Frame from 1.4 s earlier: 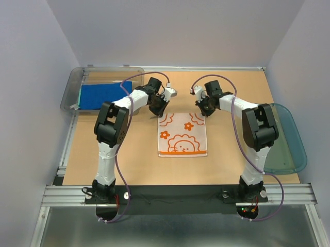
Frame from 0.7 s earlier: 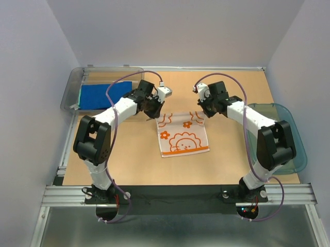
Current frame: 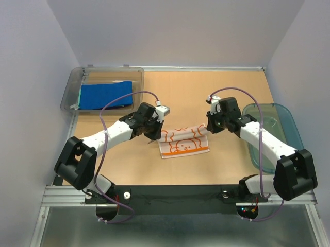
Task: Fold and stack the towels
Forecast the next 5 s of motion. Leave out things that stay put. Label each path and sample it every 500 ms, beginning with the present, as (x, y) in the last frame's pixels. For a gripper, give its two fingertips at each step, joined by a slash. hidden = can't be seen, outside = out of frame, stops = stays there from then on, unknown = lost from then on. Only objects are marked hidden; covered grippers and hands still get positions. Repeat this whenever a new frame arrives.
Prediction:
white towel with orange pattern: (184, 142) (184, 144) (185, 146) (184, 147) (185, 148) (185, 149) (186, 150) (186, 153) (185, 157) (184, 158) (184, 154)
robot's left gripper: (160, 137)/(160, 137) (161, 145)/(161, 145) (161, 151)/(161, 151) (160, 155)/(167, 156) (164, 150)/(171, 150) (169, 174)/(169, 174) (159, 152)/(168, 150) (163, 162)/(167, 162) (164, 167)/(169, 167) (160, 163)/(167, 162) (156, 147)/(162, 145)
robot's right gripper: (208, 128)/(208, 128) (208, 132)/(208, 132) (208, 135)/(208, 135) (206, 136)/(209, 136) (195, 133)/(199, 133) (203, 153)/(205, 154) (197, 139)/(200, 139) (182, 146)/(185, 145) (173, 160)/(174, 160) (176, 167)/(176, 167) (177, 157)/(178, 157)

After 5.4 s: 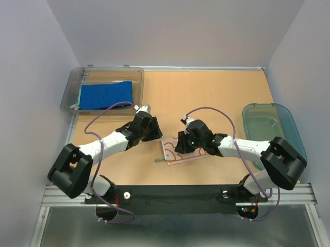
white towel with orange pattern: (185, 150) (184, 152) (186, 151) (188, 149) (189, 149) (188, 149) (187, 146) (184, 145) (183, 145) (182, 144) (175, 126)
robot's left gripper: (153, 135)/(162, 134) (138, 124)/(149, 123) (134, 125)/(146, 124) (129, 126)/(142, 125) (128, 126)/(140, 125) (127, 127)/(139, 125) (133, 138)/(146, 132) (153, 145)/(163, 138) (161, 148)/(168, 141) (164, 143)/(164, 143) (162, 121)/(163, 121)
robot's right gripper: (174, 151)/(177, 150) (167, 160)/(167, 160) (168, 165)/(172, 161) (171, 174)/(175, 162) (173, 171)/(174, 160) (172, 164)/(172, 163) (169, 158)/(169, 158) (166, 153)/(166, 153) (165, 152)/(165, 151) (165, 156)/(168, 151) (168, 166)/(174, 156)

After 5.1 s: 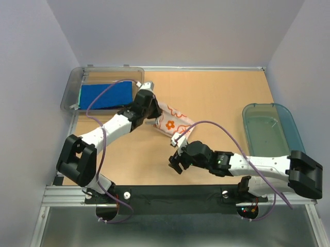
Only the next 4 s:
white towel with orange pattern: (173, 121) (141, 89) (125, 85) (111, 92) (110, 94) stops
robot's left gripper: (160, 112)/(161, 112) (132, 76)/(132, 76) (107, 76)/(108, 76) (96, 82)/(96, 82) (84, 90)/(98, 92) (72, 79)/(91, 74) (72, 105)/(94, 100) (76, 120)/(96, 114) (85, 118)/(105, 114)
robot's right gripper: (168, 164)/(175, 153) (174, 162)/(185, 149) (173, 163)/(184, 150) (177, 163)/(187, 150) (178, 159)/(189, 146) (211, 116)/(228, 117) (252, 104)/(271, 112) (264, 119)/(283, 127) (260, 121)/(279, 127)

